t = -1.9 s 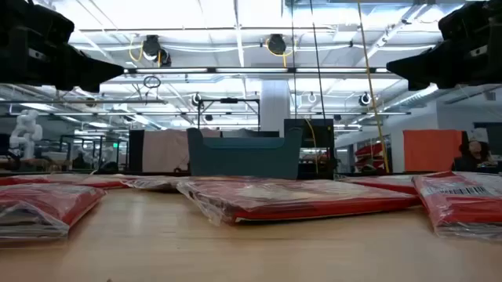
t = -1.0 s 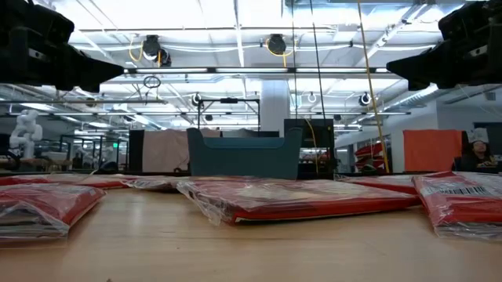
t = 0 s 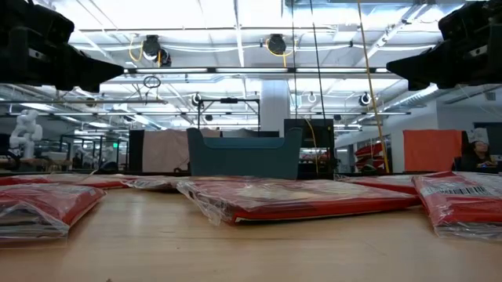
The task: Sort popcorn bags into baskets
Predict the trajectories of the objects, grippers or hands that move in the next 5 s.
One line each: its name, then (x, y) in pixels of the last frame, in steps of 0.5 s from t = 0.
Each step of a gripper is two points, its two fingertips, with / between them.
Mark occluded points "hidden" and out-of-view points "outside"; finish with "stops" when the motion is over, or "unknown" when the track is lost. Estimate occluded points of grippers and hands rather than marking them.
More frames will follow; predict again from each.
robot's left gripper: (124, 72)/(124, 71) (124, 72)/(124, 72) (124, 72)/(124, 71) (124, 71)/(124, 71) (125, 71)/(124, 70) (124, 74)/(123, 74) (131, 67)/(131, 66) (156, 6)/(156, 5) (193, 20)/(193, 19) (231, 27)/(231, 27) (239, 28)/(239, 28)
robot's right gripper: (390, 76)/(390, 76) (390, 76)/(390, 76) (390, 76)/(390, 76) (385, 32)/(385, 32) outside outside (355, 45)/(355, 45) (365, 79)/(363, 82) (421, 109)/(409, 117) outside/(492, 145) outside

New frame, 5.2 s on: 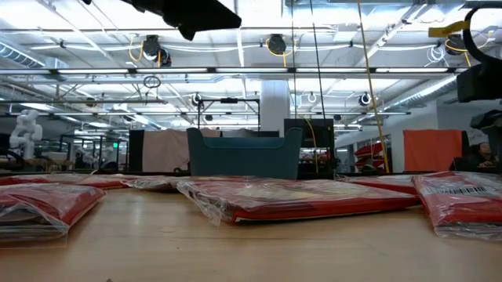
red popcorn bag: (392, 186) (381, 186) (359, 170) (332, 153) (319, 141) (314, 135) (316, 125) (320, 110) (314, 70) (290, 39) (290, 6)
red popcorn bag with barcode: (469, 203) (462, 204) (452, 203) (450, 200) stops
robot's left gripper: (241, 25)/(241, 24) (243, 19)/(243, 18) (247, 26)/(247, 25) (267, 52)/(270, 47) (270, 91)/(279, 79) (280, 110)/(292, 97) (283, 122)/(288, 118) (290, 103)/(290, 103) (277, 56)/(277, 56) (246, 25)/(246, 25) outside
robot's right gripper: outside (495, 195)/(495, 195) (427, 157)/(427, 157) (380, 119)/(380, 119) (353, 101)/(353, 101) (343, 94)/(343, 94) (339, 87)/(339, 87) (338, 66)/(338, 65) (355, 46)/(356, 52) (368, 64)/(363, 74) (357, 32)/(349, 49)

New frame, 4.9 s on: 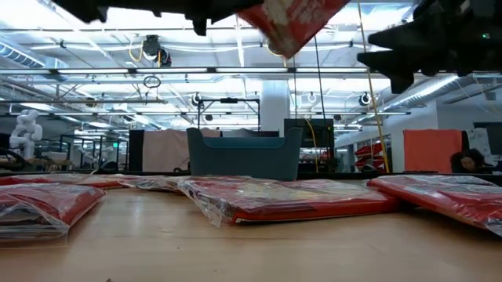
red popcorn bag: (289, 4) (298, 14) (306, 23) (315, 33) (309, 72) (302, 112) (299, 121) (297, 122) (286, 66) (268, 48) (256, 80)
robot's left gripper: outside outside (282, 4)/(282, 2) (252, 34)/(262, 17) (242, 21)/(250, 1) (252, 37)/(260, 12) (270, 87)/(276, 70) (274, 89)/(274, 88) (263, 34)/(263, 33) (238, 20)/(238, 20) (229, 52)/(229, 51)
robot's right gripper: (367, 38)/(357, 55) (320, 25)/(313, 41) (309, 20)/(307, 24) (314, 54)/(314, 56) (322, 86)/(321, 88) (318, 132)/(317, 133) (311, 136)/(310, 137) (309, 135)/(308, 136) (314, 70)/(312, 78) (326, 69)/(322, 81) (306, 59)/(306, 70)

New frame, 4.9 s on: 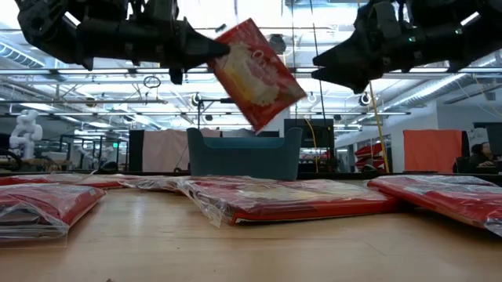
red popcorn bag: (256, 75) (253, 97) (253, 100) (242, 86) (232, 73) (226, 59) (228, 47) (229, 37) (235, 49) (250, 58) (257, 72)
robot's left gripper: (229, 50)/(229, 50) (228, 69)/(228, 68) (226, 70)/(226, 68) (226, 72)/(226, 71) (229, 32)/(229, 31) (227, 12)/(227, 11) outside outside (221, 12)/(223, 2) (203, 39)/(216, 23) (208, 64)/(216, 52)
robot's right gripper: (312, 61)/(311, 73) (278, 53)/(279, 63) (274, 90)/(273, 98) (262, 88)/(261, 93) (253, 67)/(254, 76) (249, 46)/(249, 49) (246, 36)/(246, 47) (242, 34)/(242, 37) (244, 42)/(244, 43) (266, 50)/(266, 51) (262, 62)/(263, 63)

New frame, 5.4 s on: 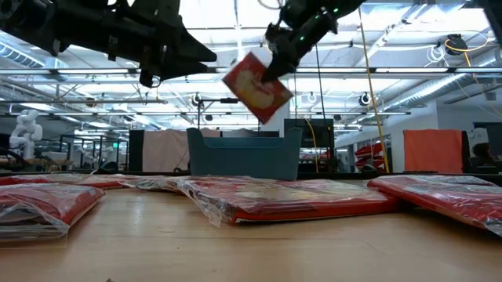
red popcorn bag: (257, 88) (252, 116) (248, 134) (247, 146) (246, 154) hidden hidden hidden hidden hidden hidden
robot's left gripper: (209, 68)/(217, 57) (207, 83)/(216, 74) (207, 85)/(216, 76) (206, 86)/(216, 77) (206, 88)/(215, 80) (203, 95)/(211, 87) (196, 101)/(203, 94) (162, 118)/(167, 115) (170, 135)/(178, 127) (164, 169)/(168, 172) (149, 171)/(148, 180)
robot's right gripper: (261, 83)/(262, 83) (255, 115)/(255, 115) (260, 137)/(260, 137) (250, 139)/(250, 139) (244, 137)/(245, 137) (253, 97)/(254, 98) (299, 76)/(298, 80) (316, 87)/(313, 89) (324, 98)/(321, 100) (329, 105)/(326, 106) (330, 106)/(326, 107)

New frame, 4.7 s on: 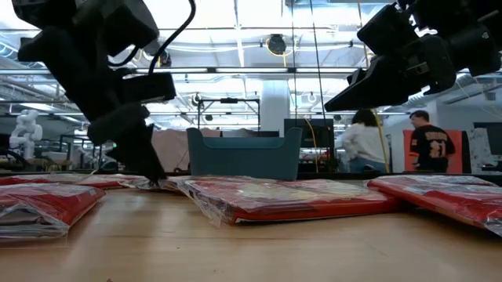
red popcorn bag: (184, 184) (180, 183) (191, 175) (199, 177) (215, 159) (231, 143) (248, 135) (249, 172) stops
robot's left gripper: (162, 177)/(164, 184) (139, 169)/(135, 179) (134, 196)/(132, 200) (151, 185)/(151, 185) (185, 133)/(185, 133) (206, 99)/(206, 99) (231, 69)/(231, 69) (233, 79)/(233, 79) (203, 136)/(209, 132) (199, 149)/(206, 145) (206, 180)/(212, 178)
robot's right gripper: (330, 106)/(326, 107) (329, 105)/(326, 106) (328, 102)/(324, 103) (327, 96)/(324, 98) (302, 86)/(301, 93) (296, 98)/(295, 110) (298, 104)/(295, 115) (294, 141)/(294, 144) (291, 170)/(284, 151) (294, 173)/(284, 150) (285, 180)/(273, 162)

